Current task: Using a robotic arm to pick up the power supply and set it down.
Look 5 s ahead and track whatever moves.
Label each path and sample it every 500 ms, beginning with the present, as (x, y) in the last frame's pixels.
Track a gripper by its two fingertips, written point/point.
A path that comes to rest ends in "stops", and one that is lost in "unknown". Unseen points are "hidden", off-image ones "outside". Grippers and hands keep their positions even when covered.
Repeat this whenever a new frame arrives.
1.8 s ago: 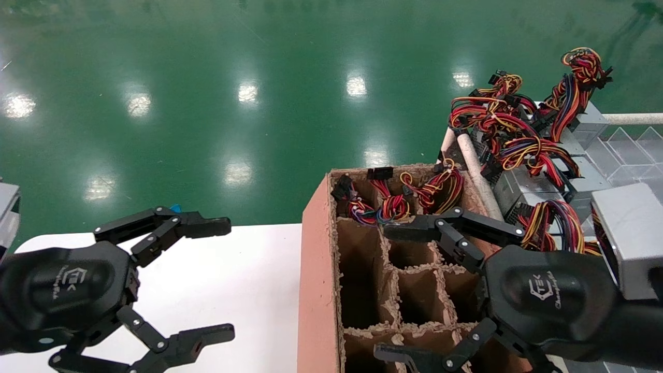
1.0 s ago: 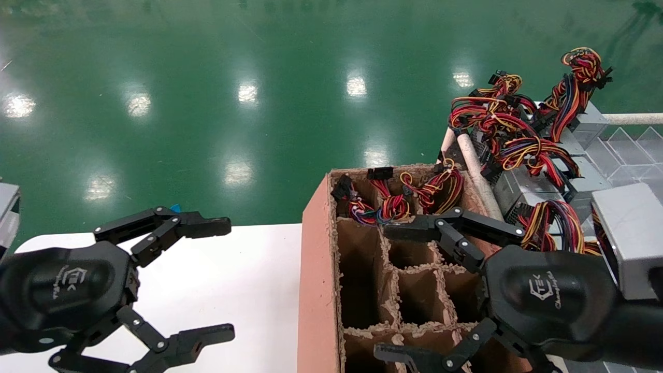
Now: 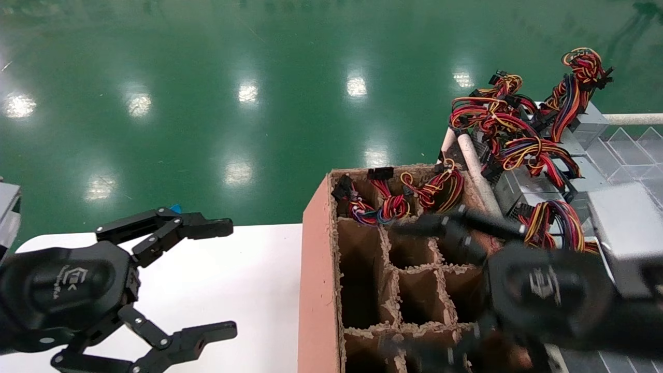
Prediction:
grey power supply with coloured cables: (398, 224) (398, 224) (398, 224) (398, 224) (398, 224) (400, 224) (406, 213) (425, 153) (508, 101) hidden hidden
left gripper: (231, 227)/(235, 329) (239, 241)/(242, 309) (246, 255)/(249, 289) (250, 264)/(251, 277) stops
right gripper: (390, 228)/(381, 345) (389, 210)/(380, 296) (388, 192)/(378, 247) (386, 185)/(377, 215) (388, 193)/(380, 209) (398, 196)/(393, 210) (398, 173)/(397, 187) (447, 65)/(444, 80) outside outside outside

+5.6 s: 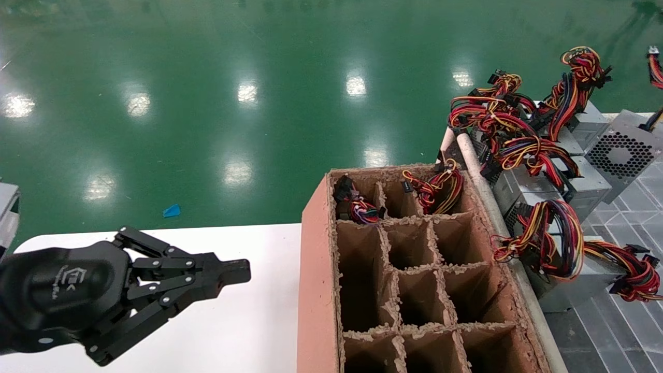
grey power supply with coloured cables: (624, 153) (624, 147) (612, 141) (603, 138) (605, 152) (608, 159) stops
left gripper: (249, 266)/(250, 275) (249, 266)/(250, 275) (250, 266)/(251, 275) (250, 266)/(251, 275) (250, 266)/(251, 275) (250, 266)/(251, 275) (250, 266)/(252, 275) (250, 266)/(251, 275) (250, 265)/(251, 276) (250, 260)/(252, 281) (245, 240)/(249, 305)
right gripper: outside outside (631, 55)/(626, 64) (625, 58)/(620, 67) (634, 77)/(627, 86) (634, 82)/(628, 90) (647, 62)/(633, 93) (623, 50)/(594, 106) (570, 61)/(535, 131) (491, 100)/(462, 171) (413, 178)/(399, 271)

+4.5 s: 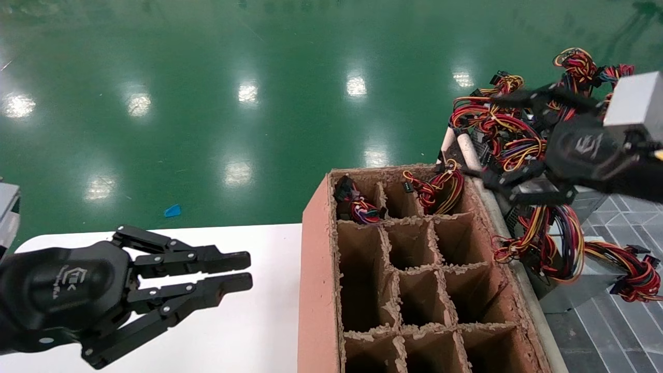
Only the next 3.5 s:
left gripper: (250, 260)/(252, 281) (245, 240)/(249, 305) (233, 228)/(238, 325) (230, 227)/(235, 329) stops
right gripper: (491, 100)/(462, 171) (413, 178)/(399, 271) (378, 245)/(370, 372) (381, 237)/(372, 361) (384, 232)/(374, 354) stops

